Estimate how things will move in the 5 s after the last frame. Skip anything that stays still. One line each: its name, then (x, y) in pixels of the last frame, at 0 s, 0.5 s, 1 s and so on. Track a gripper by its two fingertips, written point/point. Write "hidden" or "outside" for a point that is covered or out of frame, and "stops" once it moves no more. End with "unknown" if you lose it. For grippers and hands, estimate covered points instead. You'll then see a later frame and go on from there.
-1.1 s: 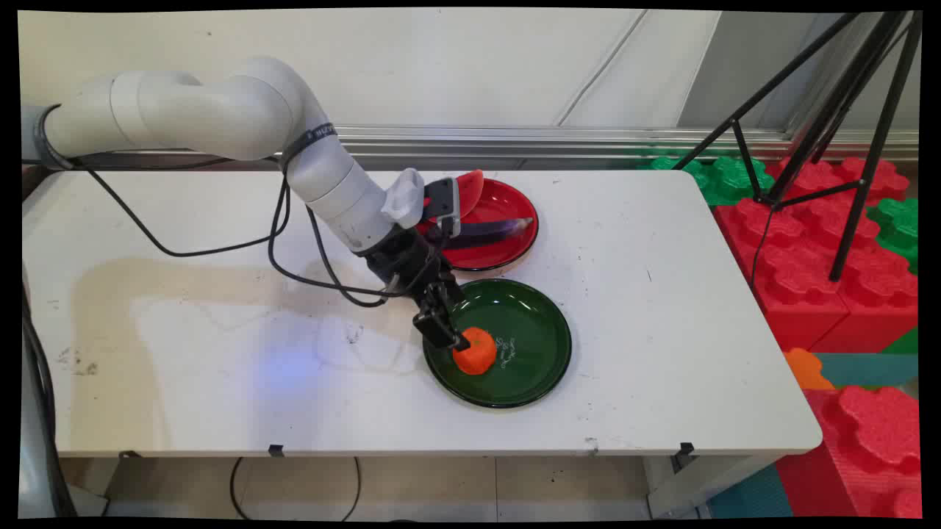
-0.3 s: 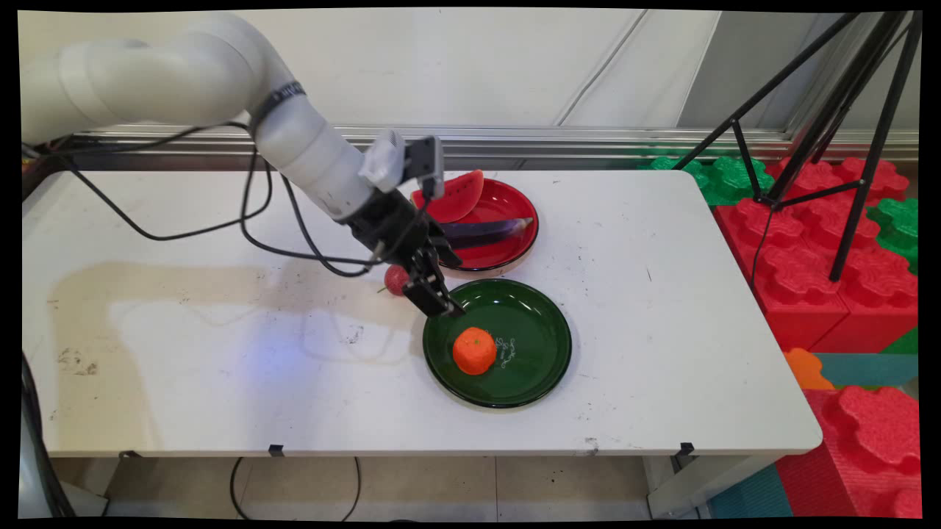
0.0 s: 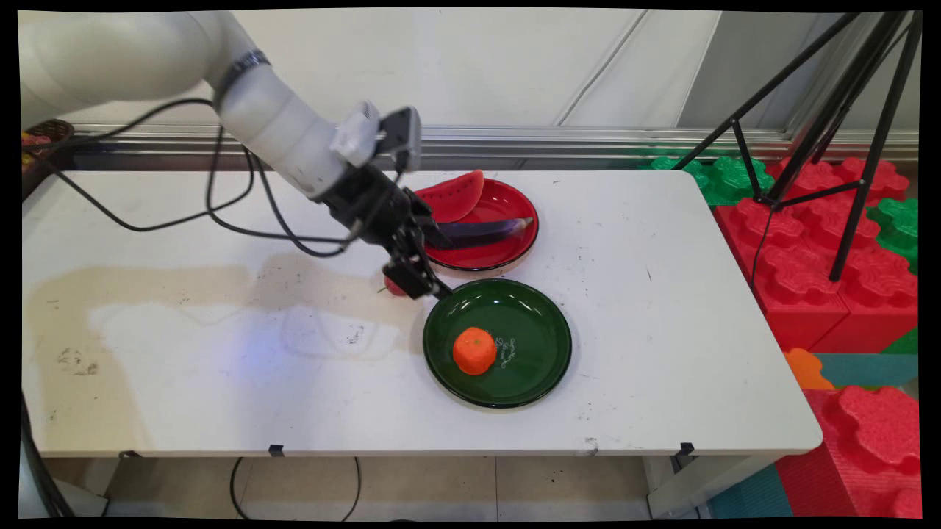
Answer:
black robot gripper: (447, 294)/(447, 245) (416, 268)/(419, 217) (369, 247)/(373, 195) (324, 231)/(331, 179) (302, 212)/(308, 161) (318, 200)/(318, 151) (357, 195)/(356, 149) (397, 191)/(393, 148) (416, 201)/(414, 160) (425, 219)/(427, 179) (434, 236)/(439, 199)

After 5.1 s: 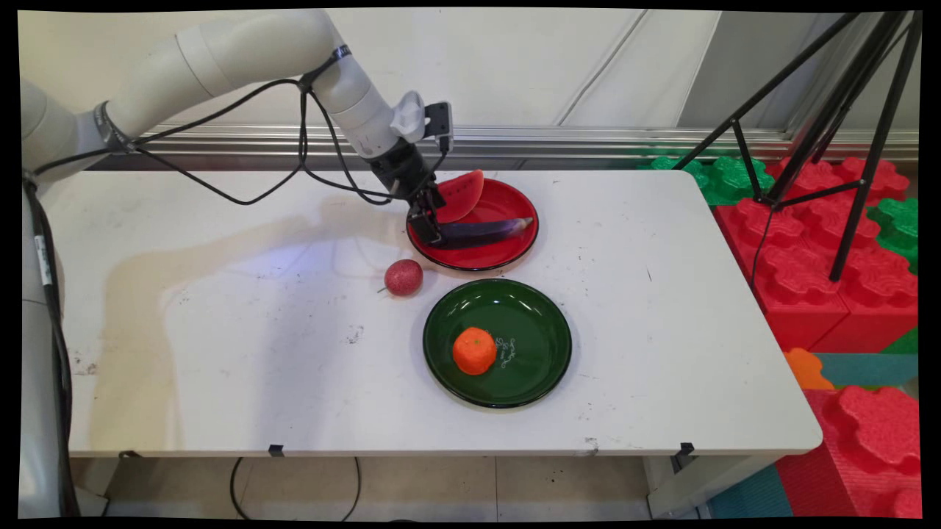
purple eggplant: (476, 232) (476, 232) (477, 232) (479, 231) (477, 225) (469, 209) (451, 195) (417, 189) (377, 201) (346, 221) (339, 236)
black robot gripper: (437, 241)/(443, 204) (442, 244)/(447, 210) (446, 244)/(451, 215) (449, 241)/(453, 220) (448, 235)/(452, 217) (439, 219)/(443, 203) (419, 206)/(426, 190) (382, 200)/(390, 184) (342, 211)/(351, 196) (312, 231)/(322, 216) (307, 247)/(317, 233)

